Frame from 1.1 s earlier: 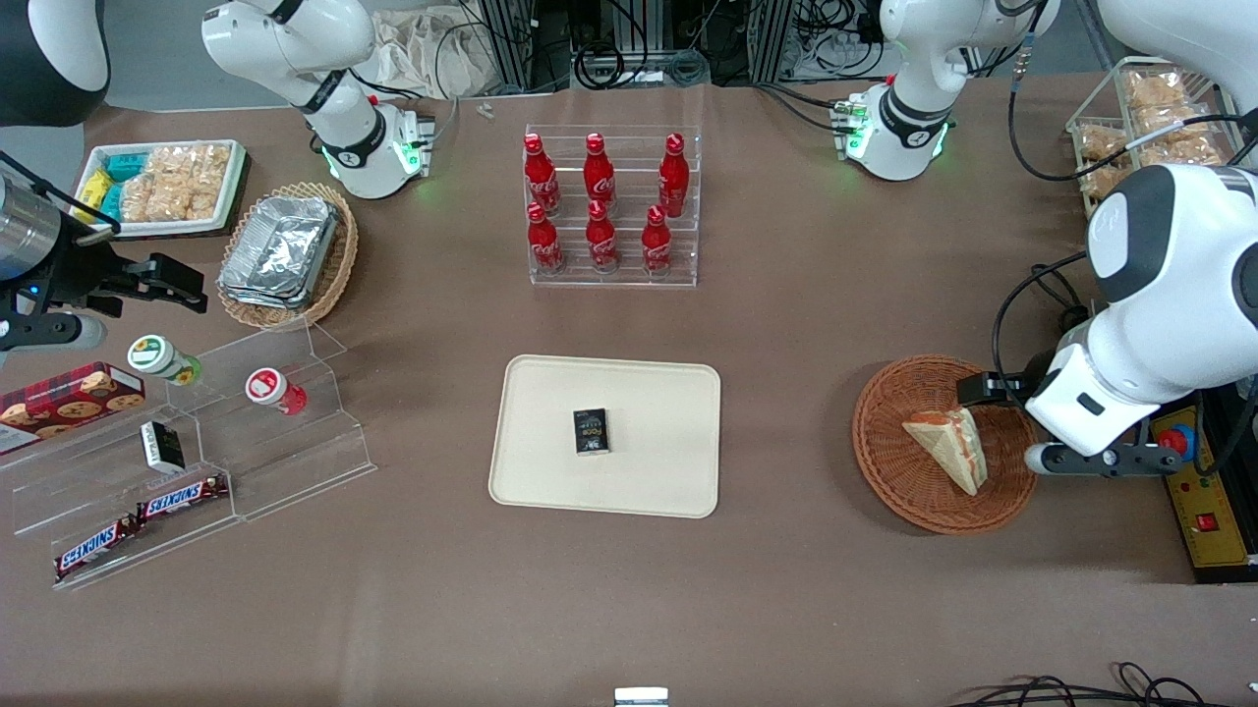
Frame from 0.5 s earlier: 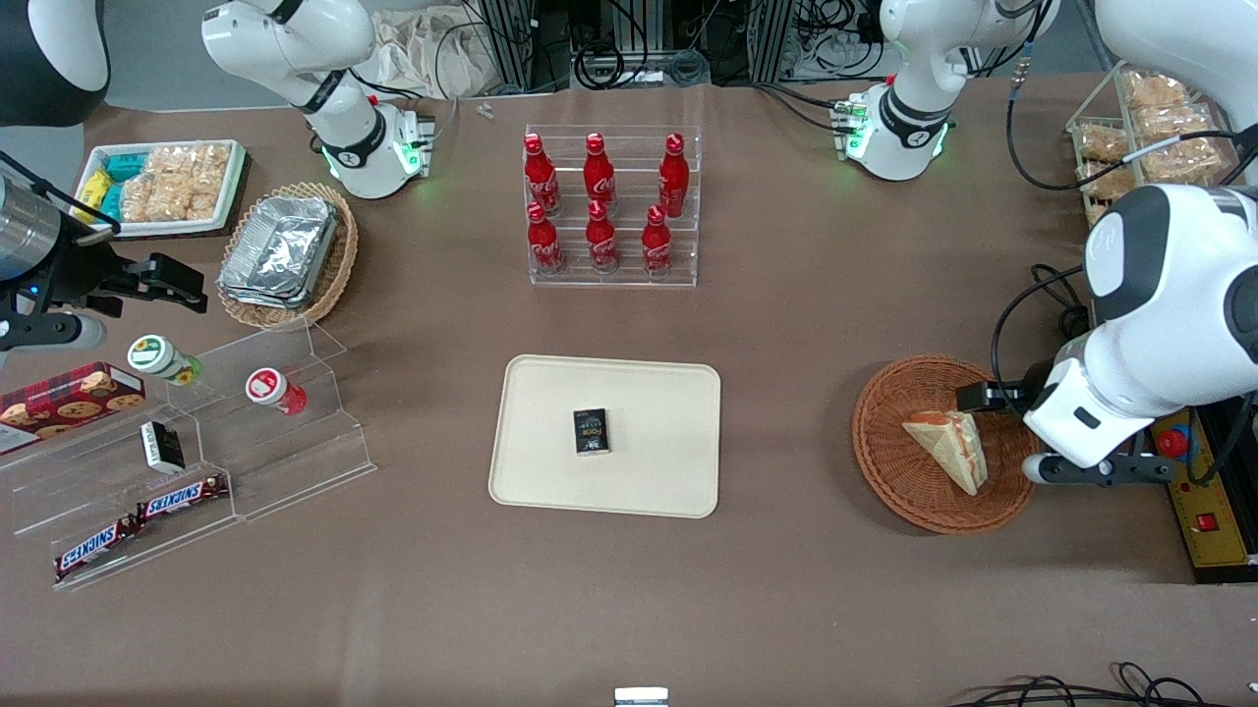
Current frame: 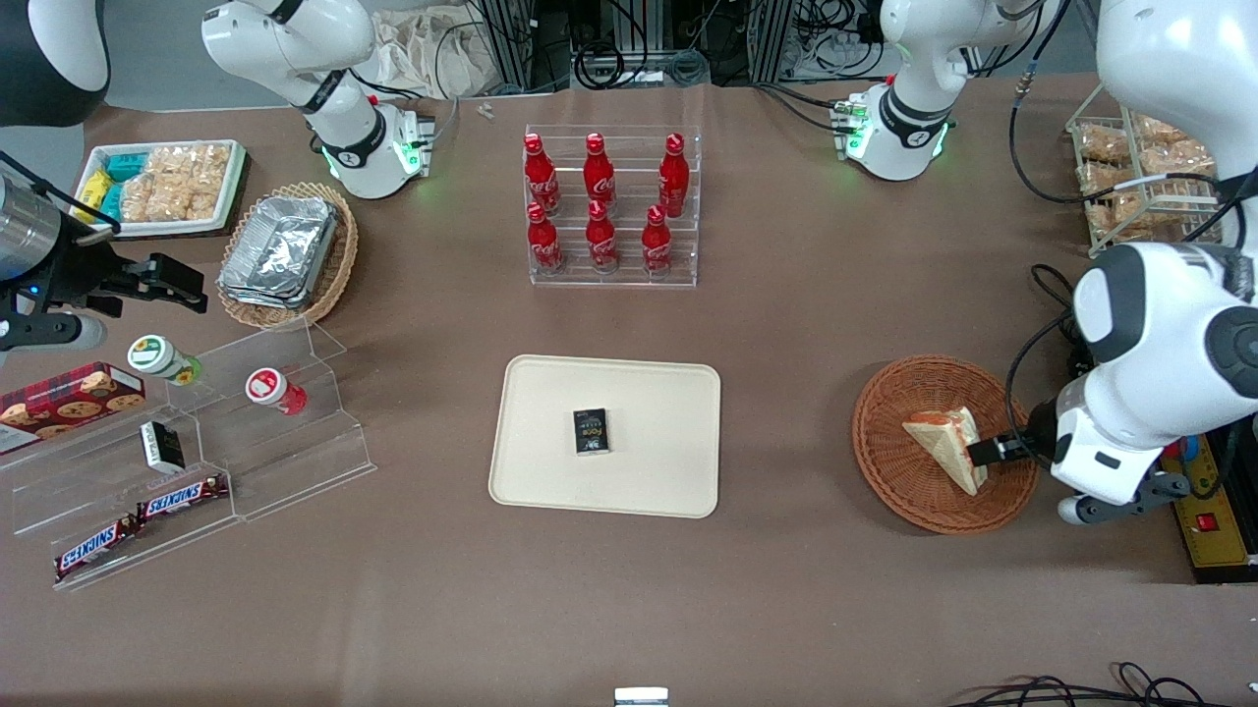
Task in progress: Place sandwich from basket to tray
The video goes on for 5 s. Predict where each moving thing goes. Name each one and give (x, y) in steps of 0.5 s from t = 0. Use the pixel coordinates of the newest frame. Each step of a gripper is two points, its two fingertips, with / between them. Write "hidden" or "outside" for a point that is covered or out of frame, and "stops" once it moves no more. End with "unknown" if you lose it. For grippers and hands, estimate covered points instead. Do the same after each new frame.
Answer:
wrapped triangular sandwich: (949, 446) (949, 446) (949, 446) (949, 446) (958, 445) (933, 434) (796, 419) (694, 416) hidden hidden (686, 436)
gripper: (981, 466)/(1042, 448) (957, 467)/(1004, 435) (954, 463)/(993, 429) (947, 461)/(982, 428) (960, 456)/(975, 443) (970, 439)/(980, 432) (792, 409)/(804, 407) (683, 428)/(694, 428) (680, 432)/(702, 434) (690, 441)/(749, 442) (814, 406)/(881, 400)

